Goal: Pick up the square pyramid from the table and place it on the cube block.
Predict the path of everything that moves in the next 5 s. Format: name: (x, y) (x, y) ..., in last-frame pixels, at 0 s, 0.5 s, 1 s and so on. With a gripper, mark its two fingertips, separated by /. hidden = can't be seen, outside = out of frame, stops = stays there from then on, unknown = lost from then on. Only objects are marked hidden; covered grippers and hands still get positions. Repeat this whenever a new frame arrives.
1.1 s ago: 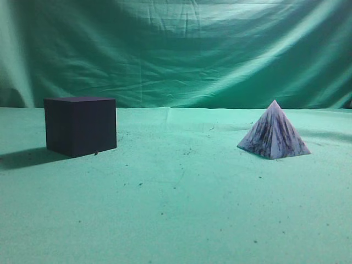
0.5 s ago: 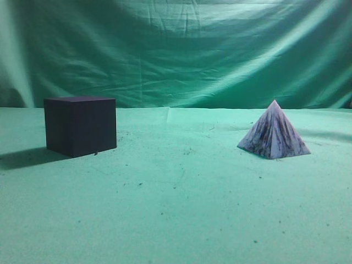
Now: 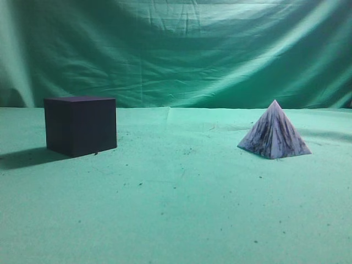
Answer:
marbled square pyramid: (274, 135) (274, 135) (274, 135) (274, 135) (276, 135) (277, 135) (246, 123) (166, 94) (85, 65) (79, 80) (79, 80)
black robot gripper: outside outside outside outside outside outside (230, 140)/(269, 131) (146, 109)/(190, 104) (62, 79)/(110, 77) (52, 84)/(112, 90) outside

